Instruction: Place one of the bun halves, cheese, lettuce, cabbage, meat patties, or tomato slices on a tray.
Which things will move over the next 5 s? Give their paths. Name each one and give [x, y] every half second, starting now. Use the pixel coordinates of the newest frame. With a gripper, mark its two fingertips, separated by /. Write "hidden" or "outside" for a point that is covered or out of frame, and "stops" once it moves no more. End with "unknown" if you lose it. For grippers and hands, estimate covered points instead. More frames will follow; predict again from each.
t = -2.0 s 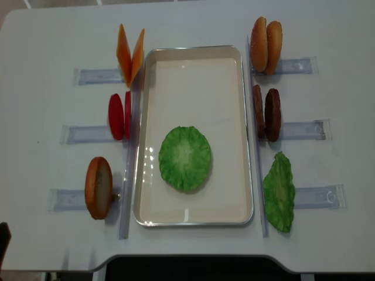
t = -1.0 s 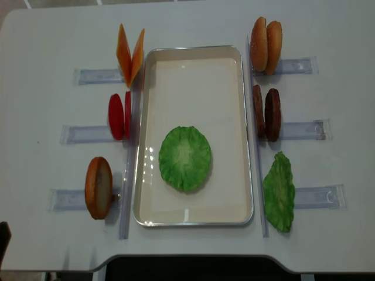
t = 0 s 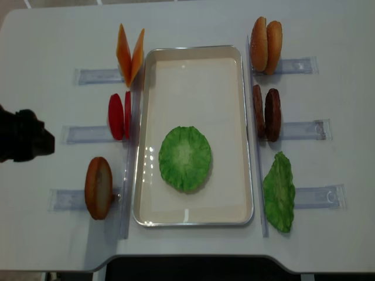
black robot gripper: [32, 156]/[53, 146] [38, 131]/[62, 125] [45, 107]/[71, 104] [53, 88]/[78, 84] [59, 89]/[84, 85] [78, 93]/[103, 89] [109, 94]/[134, 94] [117, 100]/[142, 101] [118, 107]/[142, 108] [120, 109]/[137, 110] [123, 111]/[132, 112]

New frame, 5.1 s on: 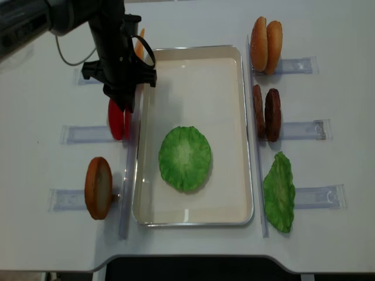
red tomato slice: [128, 115] [127, 115] [127, 115] [128, 114] [134, 108] [152, 109] [182, 137] [187, 149] [189, 160] stops
black robot gripper: [124, 112]/[131, 112] [123, 111]/[130, 112] [122, 111]/[129, 112] [124, 110]/[130, 112] [129, 104]/[136, 105] [145, 105]/[150, 105] [175, 137]/[178, 130] [179, 152]/[183, 144] [181, 162]/[184, 154] [182, 162]/[185, 155] [179, 162]/[184, 155]

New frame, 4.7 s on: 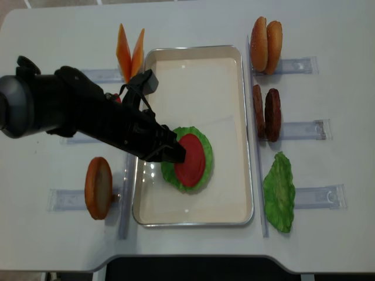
black robot gripper: [182, 162]/[185, 155] [177, 161]/[184, 155] [170, 162]/[183, 156] [164, 161]/[182, 156] [158, 142]/[176, 141] [130, 114]/[149, 117] [67, 98]/[89, 102] [26, 104]/[52, 106] [14, 167]/[36, 161] [17, 224]/[30, 203] [17, 264]/[21, 228]

